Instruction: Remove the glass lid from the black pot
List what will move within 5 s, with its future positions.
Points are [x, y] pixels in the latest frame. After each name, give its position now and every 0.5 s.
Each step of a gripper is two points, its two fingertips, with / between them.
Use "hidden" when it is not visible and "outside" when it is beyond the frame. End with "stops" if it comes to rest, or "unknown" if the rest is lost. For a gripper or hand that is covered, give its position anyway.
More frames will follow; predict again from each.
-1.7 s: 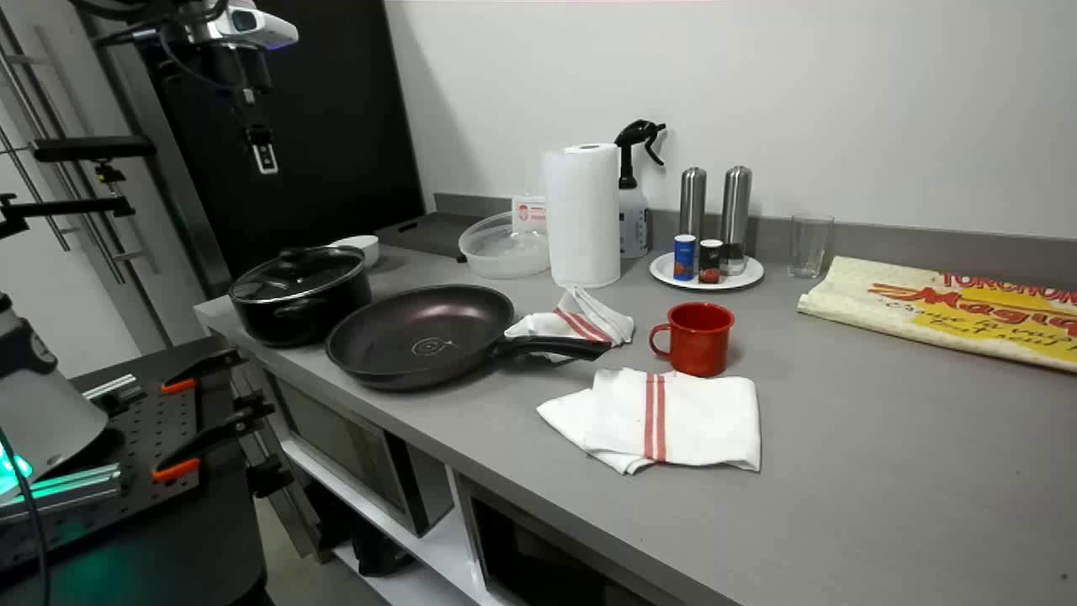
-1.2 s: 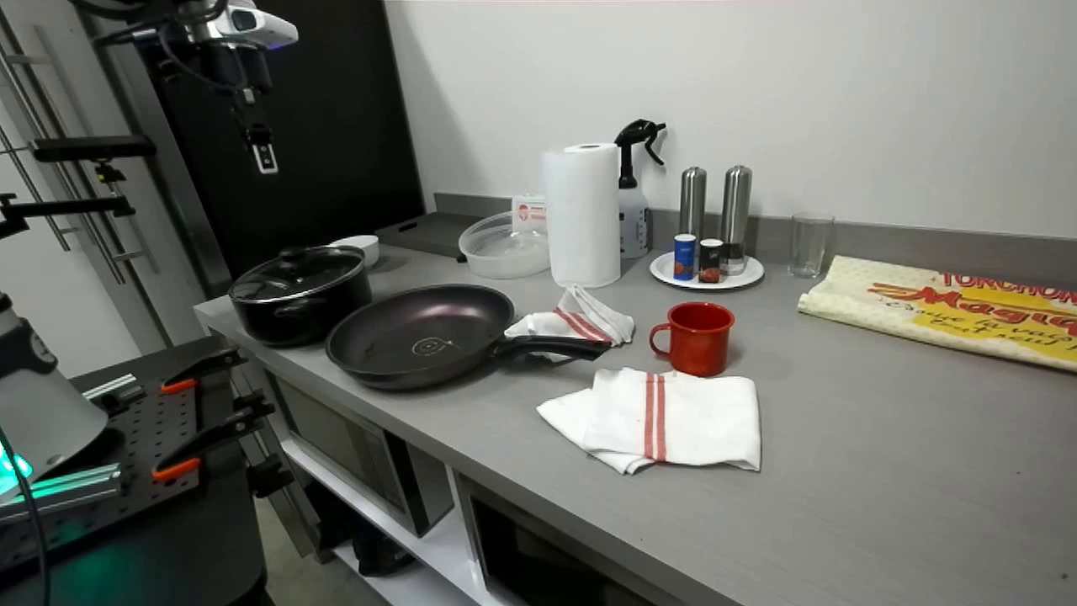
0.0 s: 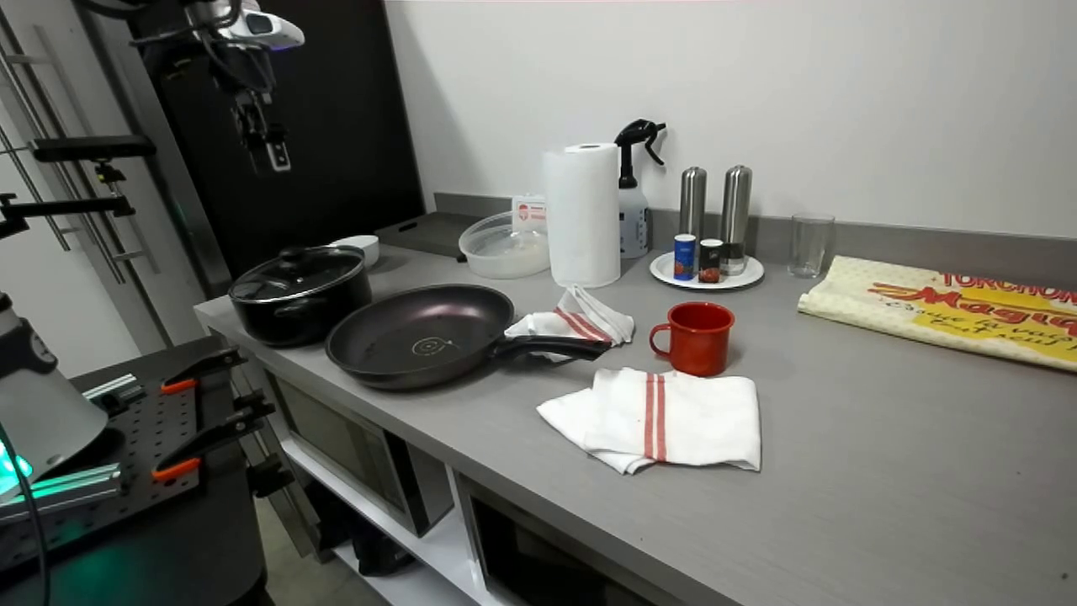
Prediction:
glass lid with black knob: [296, 273] [296, 273] [296, 273] [296, 273] [296, 273] [296, 273] [296, 273] [296, 273] [296, 273] [292, 263] [277, 211]
gripper: [288, 169]/[271, 175] [301, 191]/[267, 193] [310, 221]/[267, 220] [309, 242]/[265, 240] [305, 252]/[260, 252] [314, 249]/[268, 250] [317, 250]/[272, 251] [313, 255]/[282, 255] [311, 253]/[287, 254] [311, 251]/[287, 251] [286, 193]/[262, 193]

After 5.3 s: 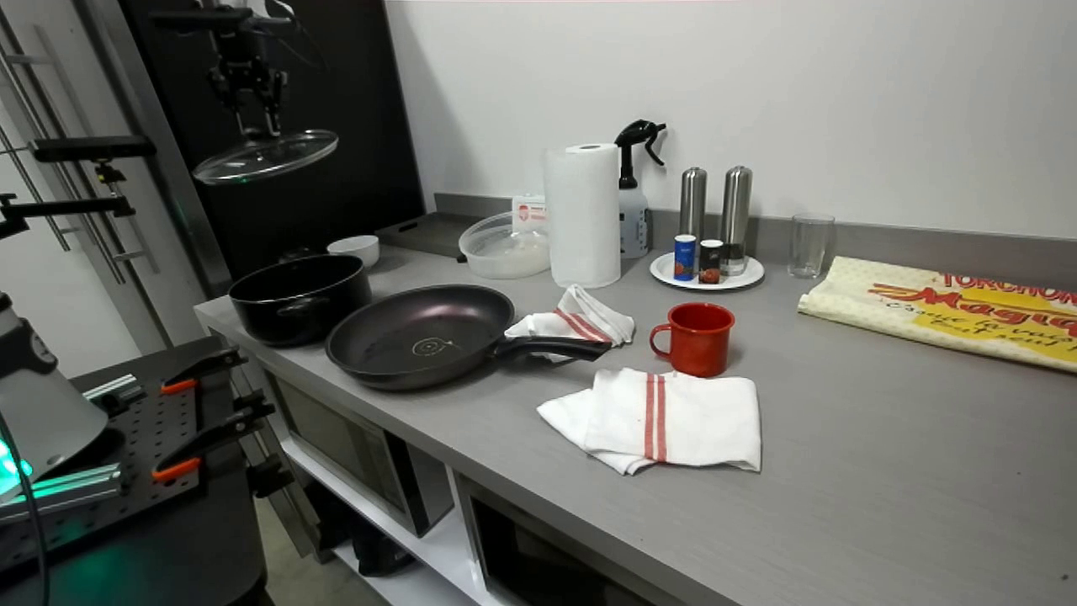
glass lid with black knob: [264, 155] [310, 132] [365, 146] [389, 165] [401, 187] [410, 203] [426, 214] [434, 230] [433, 238] [431, 245] [433, 254]
gripper: [278, 136]/[254, 135] [322, 109]/[300, 108] [378, 124]/[357, 122] [402, 145]/[382, 142] [412, 169]/[393, 165] [421, 188]/[401, 185] [436, 198]/[417, 196] [445, 214]/[427, 212] [448, 221]/[429, 219] [443, 230]/[424, 228] [444, 240]/[425, 237]

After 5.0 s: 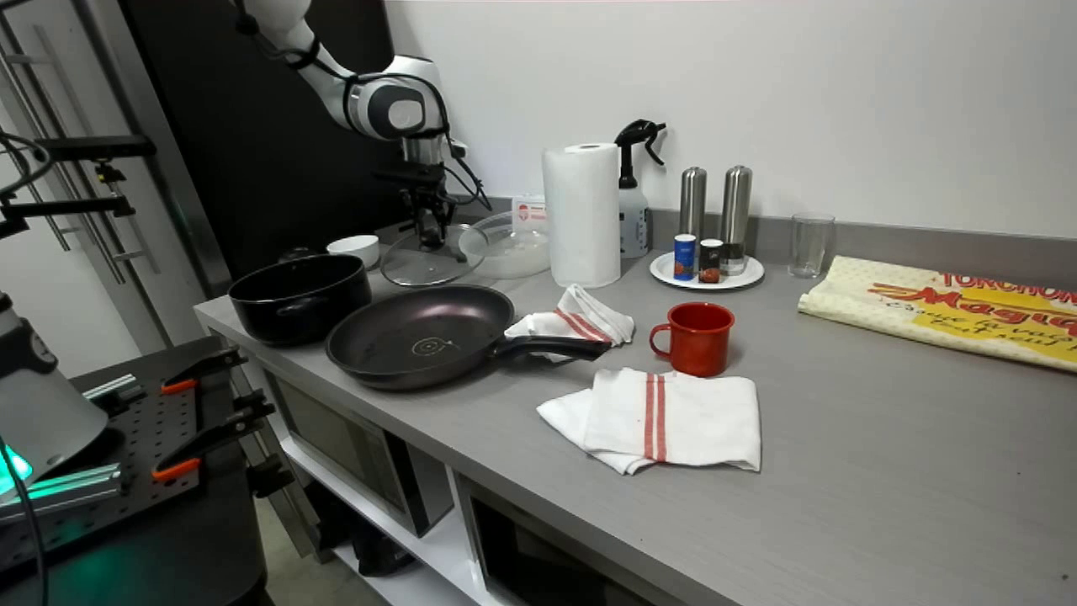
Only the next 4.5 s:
gripper: [444, 240]/[425, 237] [444, 249]/[426, 245] [446, 253]/[427, 250] [451, 255]/[433, 253] [454, 258]/[436, 256] [455, 259]/[436, 257] [464, 252]/[430, 249] [465, 251]/[431, 248] [461, 238]/[427, 235] [437, 217]/[401, 215]

